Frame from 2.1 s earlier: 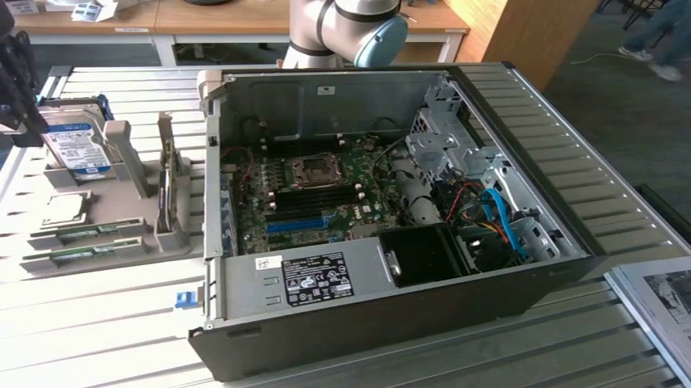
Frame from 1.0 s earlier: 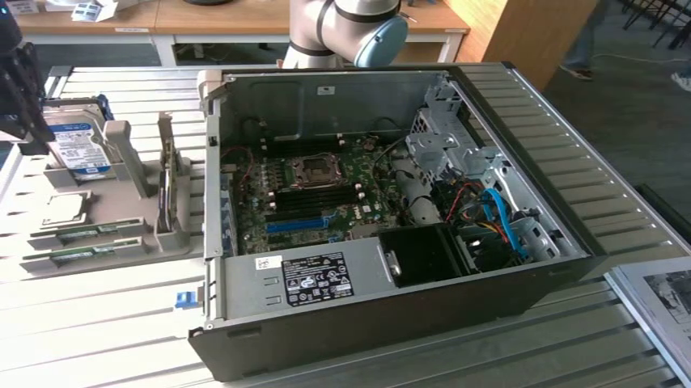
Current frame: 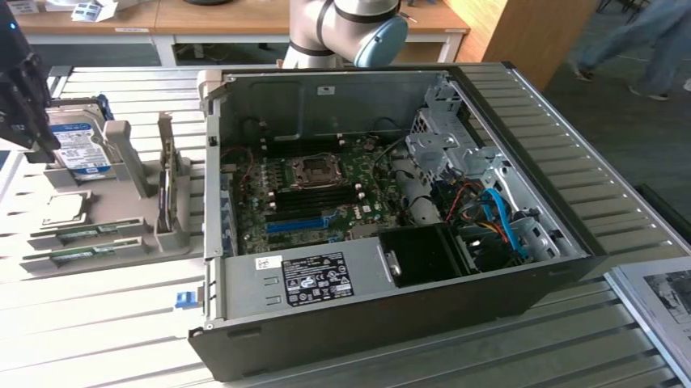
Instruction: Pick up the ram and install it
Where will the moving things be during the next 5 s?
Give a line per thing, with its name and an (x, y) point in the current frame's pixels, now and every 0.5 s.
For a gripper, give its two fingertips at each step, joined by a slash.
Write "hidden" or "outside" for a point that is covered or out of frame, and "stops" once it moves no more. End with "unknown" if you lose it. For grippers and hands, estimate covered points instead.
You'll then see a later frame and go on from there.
black two-finger gripper: (41, 161)/(50, 148) (44, 165)/(52, 151) (47, 169)/(55, 155) (50, 173)/(58, 159) (53, 178)/(61, 164) (56, 182)/(64, 168) (59, 186)/(66, 172) (61, 189)/(68, 175) (64, 192)/(70, 178) (65, 195)/(72, 181) (67, 197)/(74, 183)

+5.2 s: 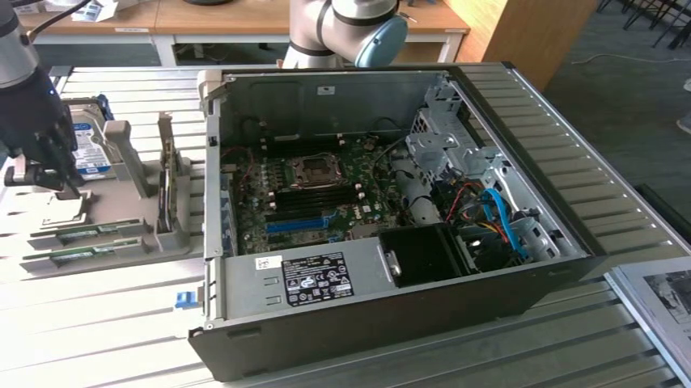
black two-finger gripper: (68, 198)/(74, 184) (68, 199)/(74, 185) (68, 201)/(74, 187) (67, 203)/(73, 189) (65, 207)/(72, 193) (64, 212)/(70, 197) (62, 217)/(69, 201) (60, 221)/(68, 206) (59, 225)/(67, 210) stops

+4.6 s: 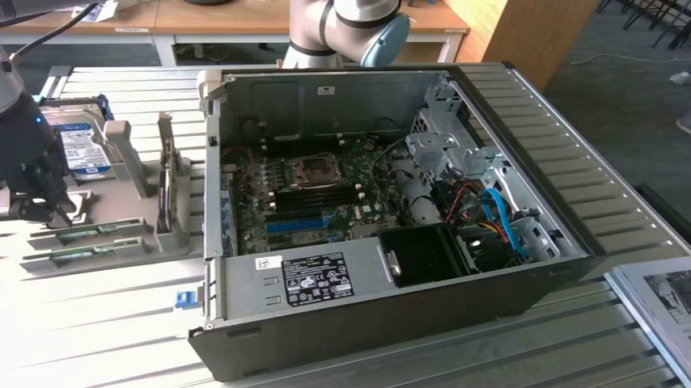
black two-finger gripper: (59, 226)/(67, 211) (61, 228)/(69, 213) (64, 232)/(71, 217) (67, 235)/(73, 220) (68, 236)/(75, 221) (69, 237)/(76, 222) (70, 239)/(77, 223) stops

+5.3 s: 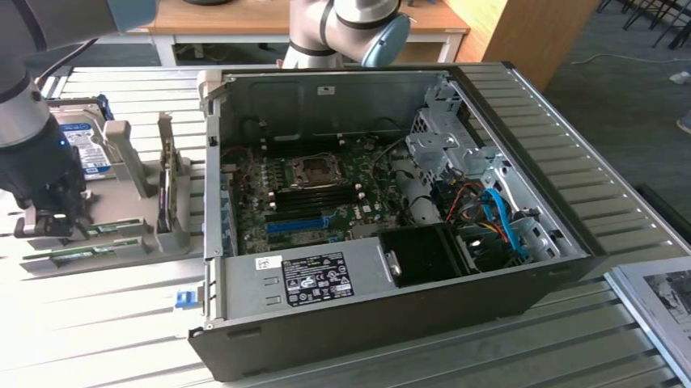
black two-finger gripper: (78, 238)/(83, 223) (80, 238)/(86, 223) (83, 238)/(89, 223) (84, 239)/(90, 224) (85, 240)/(91, 225) (86, 241)/(91, 226) (86, 243)/(92, 228) stops

